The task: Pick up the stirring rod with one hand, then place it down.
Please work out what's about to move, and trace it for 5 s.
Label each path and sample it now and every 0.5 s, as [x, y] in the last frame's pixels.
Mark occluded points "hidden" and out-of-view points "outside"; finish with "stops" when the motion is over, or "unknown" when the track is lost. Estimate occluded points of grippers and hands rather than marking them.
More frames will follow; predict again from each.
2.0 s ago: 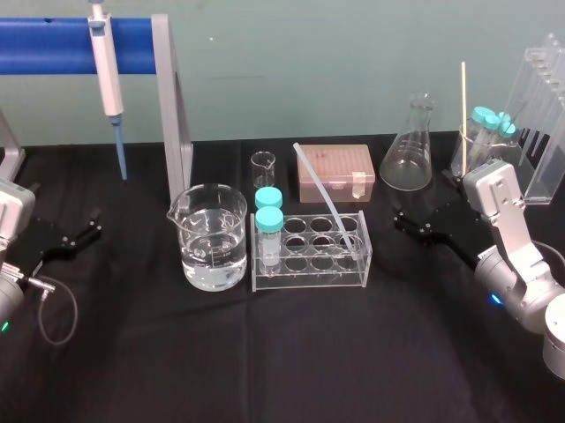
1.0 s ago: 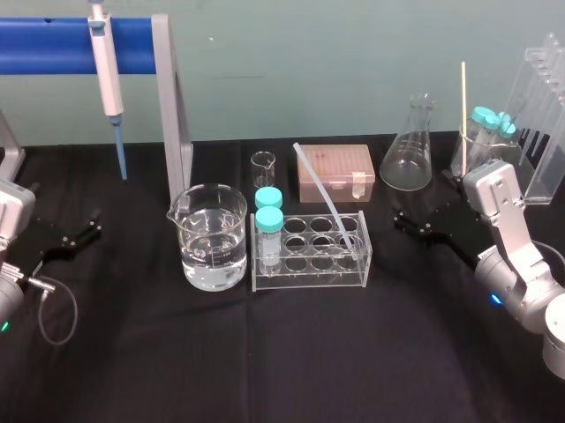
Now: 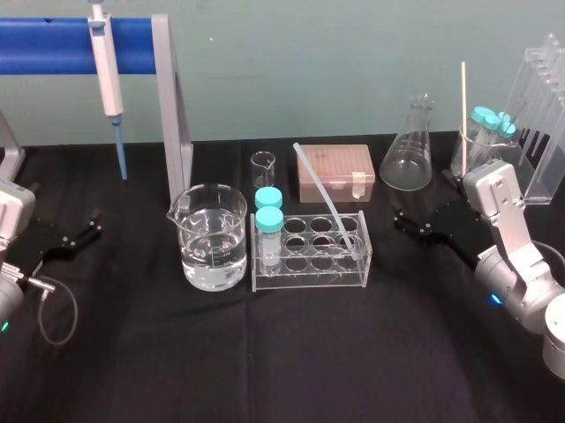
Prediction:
robot's right gripper: [422, 192] [417, 189] [383, 191] [356, 184] [340, 172] [323, 167] [317, 157] stops

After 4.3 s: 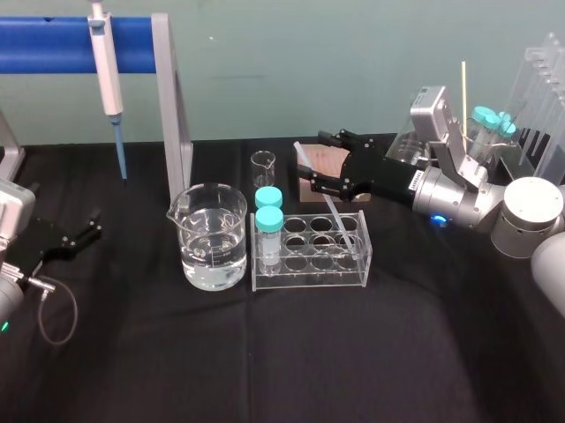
translucent white stirring rod: [328, 200] [328, 200] [329, 200] [330, 200] [332, 177] [333, 147] [336, 116] [353, 116] [368, 120] [376, 137] [378, 139]
robot's right gripper: [314, 154] [316, 155] [318, 156] [318, 156] [324, 137] [327, 101] [337, 67] [354, 60] [370, 77] [378, 98] [379, 99]

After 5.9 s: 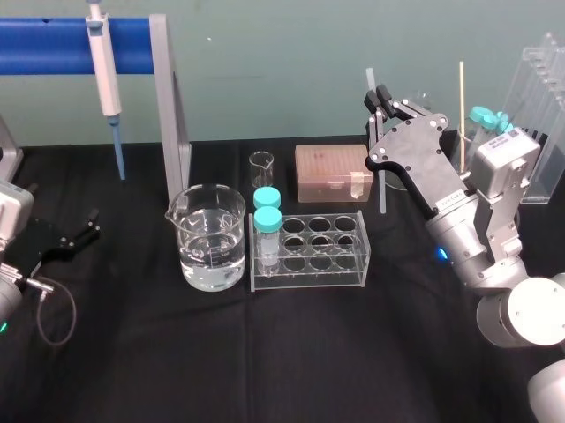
translucent white stirring rod: [379, 141] [379, 141] [379, 141] [379, 141] [380, 142] [371, 144] [360, 146] [345, 153] [330, 161] [329, 166] [329, 181]
robot's right gripper: [378, 99] [379, 99] [379, 99] [379, 99] [379, 99] [370, 102] [354, 108] [332, 114] [319, 121] [323, 128] [321, 143]

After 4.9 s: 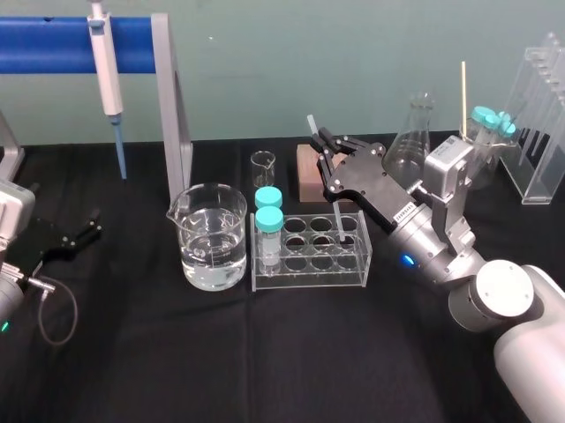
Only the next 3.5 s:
translucent white stirring rod: [329, 178] [330, 189] [332, 191] [332, 195] [333, 200] stops
robot's right gripper: [321, 140] [321, 152] [322, 153] [320, 152] [319, 150] [325, 145] [380, 138] [398, 173]

